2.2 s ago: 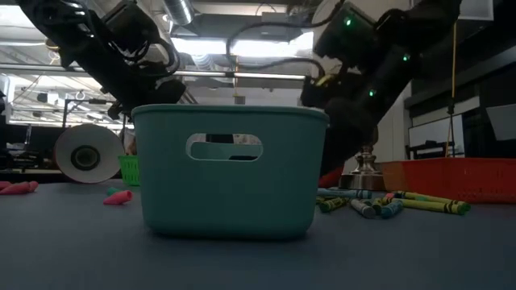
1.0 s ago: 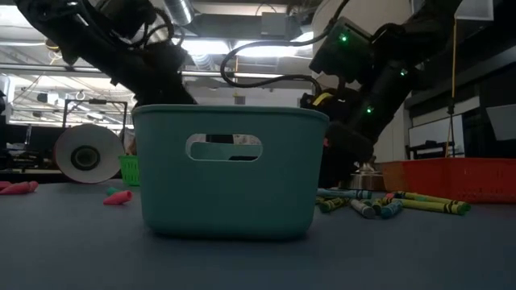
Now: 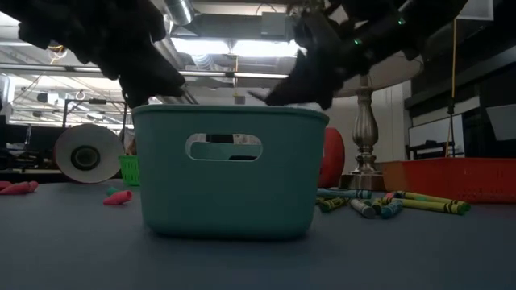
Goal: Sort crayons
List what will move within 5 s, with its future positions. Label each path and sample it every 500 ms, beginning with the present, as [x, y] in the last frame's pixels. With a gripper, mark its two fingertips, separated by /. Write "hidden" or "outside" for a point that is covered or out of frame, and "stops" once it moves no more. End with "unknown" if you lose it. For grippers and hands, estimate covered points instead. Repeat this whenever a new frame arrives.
dark crayon: [268, 101] [246, 95] [239, 100] [239, 101] hidden hidden hidden hidden hidden hidden hidden
pink eraser cap: [14, 189] [14, 189] [14, 189] [14, 189] [14, 189] [14, 189] [14, 189] [15, 189] [20, 190] [24, 190] [29, 188]
robot's left gripper: [185, 94]/[184, 84] [151, 87]/[149, 68] [87, 136]/[93, 120] outside/[17, 112] outside outside outside outside outside outside outside
robot's right gripper: [266, 101]/[267, 102] [241, 88]/[241, 89] [237, 97]/[237, 98] [238, 99]/[239, 100] [240, 103]/[241, 104] [238, 100]/[243, 106] [238, 100]/[243, 106] [238, 100]/[243, 105] [238, 100]/[243, 105] [239, 80]/[242, 88] [294, 77]/[294, 85]

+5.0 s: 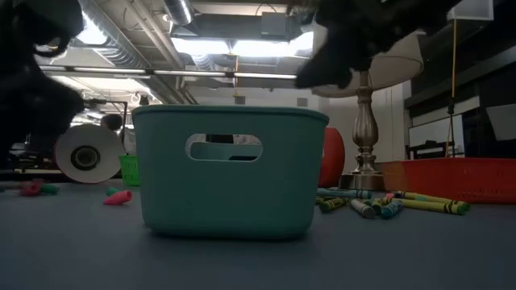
light blue crayon: [340, 193] [340, 193] [340, 193] [340, 193] [340, 193] [341, 193] [342, 193] [343, 193] [342, 193] [349, 163] [378, 119]
green crayon: [334, 204] [334, 204] [334, 204] [334, 204] [334, 204] [339, 204] [345, 204] stops
robot's left gripper: outside [67, 114]/[68, 113] [185, 89]/[185, 88] [188, 110]/[188, 110] [171, 129]/[172, 128] [160, 140]/[165, 140] [160, 140]/[165, 140] [160, 140]/[165, 140] [160, 140]/[165, 140] [165, 143]/[169, 141] [168, 141]/[172, 140]
robot's right gripper: [294, 77]/[294, 85] [340, 116]/[337, 121] [339, 121]/[337, 129] [331, 118]/[330, 128] [328, 142]/[327, 149] [324, 176]/[324, 178] [327, 201]/[328, 199] [327, 201]/[328, 200] [327, 201]/[328, 200] [335, 183]/[335, 183] [370, 109]/[370, 109]

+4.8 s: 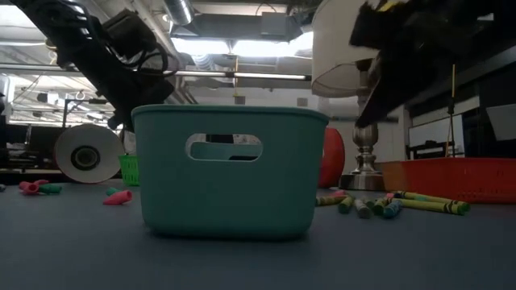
light blue crayon: [362, 119] [402, 119] [410, 133] hidden hidden hidden hidden hidden hidden hidden hidden
robot's left gripper: [167, 142]/[171, 141] [169, 140]/[173, 139] [170, 139]/[173, 138] [170, 139]/[173, 138] [185, 125]/[187, 122] [149, 129]/[147, 121] [14, 171]/[17, 163] outside outside outside outside
robot's right gripper: [356, 127]/[355, 127] [392, 124]/[392, 123] [409, 137]/[410, 137] [407, 137]/[409, 134] [399, 135]/[403, 132] stops

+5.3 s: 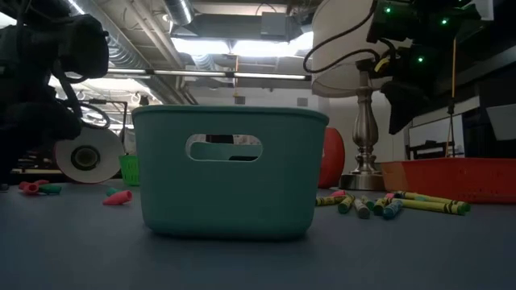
blue crayon: [393, 209] [393, 209] [393, 209] [393, 209] [393, 209] [393, 209] [389, 208] [384, 208] [381, 195] [383, 162] [385, 130]
gray crayon: [362, 208] [362, 208] [362, 208] [362, 208] [362, 208] [362, 208] [357, 208] [350, 207] [341, 207] [331, 206] [321, 206]
green crayon: [346, 205] [346, 205] [346, 205] [346, 205] [346, 205] [346, 205] [344, 204] [342, 204] [338, 203] [332, 202] [326, 201]
green crayon: [381, 205] [381, 205] [381, 205] [381, 205] [381, 205] [381, 205] [376, 205] [369, 205] [364, 204] [361, 204] [358, 203]
robot's left gripper: outside [74, 123]/[75, 123] [188, 82]/[188, 81] [193, 100]/[193, 99] [181, 112]/[181, 112] [172, 130]/[174, 131] [168, 152]/[173, 155] [170, 155]/[174, 157] [193, 145]/[196, 145] [229, 112]/[230, 111] [226, 72]/[225, 69]
robot's right gripper: [389, 133]/[394, 131] [379, 124]/[380, 130] [349, 88]/[348, 99] [372, 79]/[363, 91] [403, 115]/[386, 128] [408, 148]/[389, 156] [397, 193]/[380, 192] [403, 220]/[385, 217] [398, 221]/[392, 220] [396, 196]/[394, 196] [406, 132]/[403, 133]

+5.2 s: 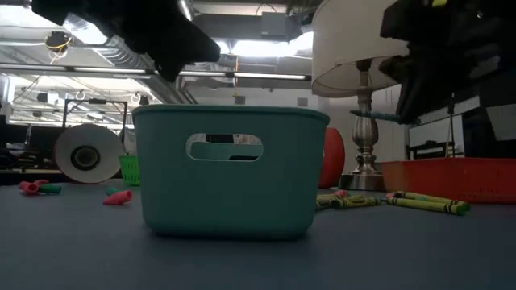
blue crayon: [385, 117] [402, 134] hidden hidden hidden hidden hidden hidden hidden hidden hidden
robot's left gripper: [221, 58]/[220, 54] [213, 48]/[211, 44] [213, 48]/[211, 44] [215, 50]/[213, 46] [211, 23]/[210, 19] [194, 66]/[194, 62] [165, 123]/[170, 106] [178, 166]/[188, 149] [174, 172]/[184, 154] [158, 181]/[168, 163] [158, 181]/[171, 163]
robot's right gripper: [399, 123]/[397, 123] [416, 137]/[416, 136] [416, 140]/[415, 139] [416, 143]/[415, 139] [409, 145]/[409, 144] [393, 141]/[393, 142] stops

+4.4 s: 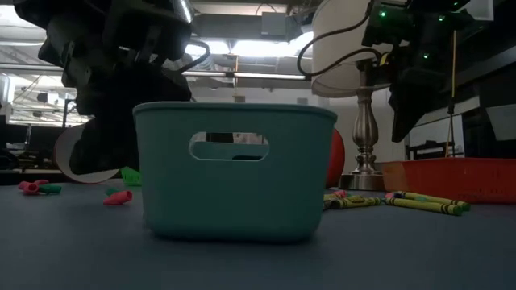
brown crayon: hidden hidden hidden hidden hidden [168, 211] [155, 210] [135, 208] [122, 195] hidden hidden
robot's left gripper: [159, 179]/[169, 161] [159, 181]/[172, 163] [175, 155]/[188, 135] [141, 155]/[156, 144] [160, 205]/[178, 195] [177, 201]/[195, 192] [169, 218]/[187, 211] [166, 221]/[168, 220] [156, 198]/[157, 197] [194, 134]/[195, 133] [246, 117]/[246, 117]
robot's right gripper: [393, 141]/[392, 141] [393, 141]/[392, 141] [393, 141]/[392, 141] [393, 141]/[392, 141] [388, 139]/[388, 140] [387, 139]/[386, 139] [387, 139]/[386, 139] [387, 139]/[386, 139] [386, 139]/[386, 139] [379, 134]/[378, 136] [355, 97]/[351, 104]

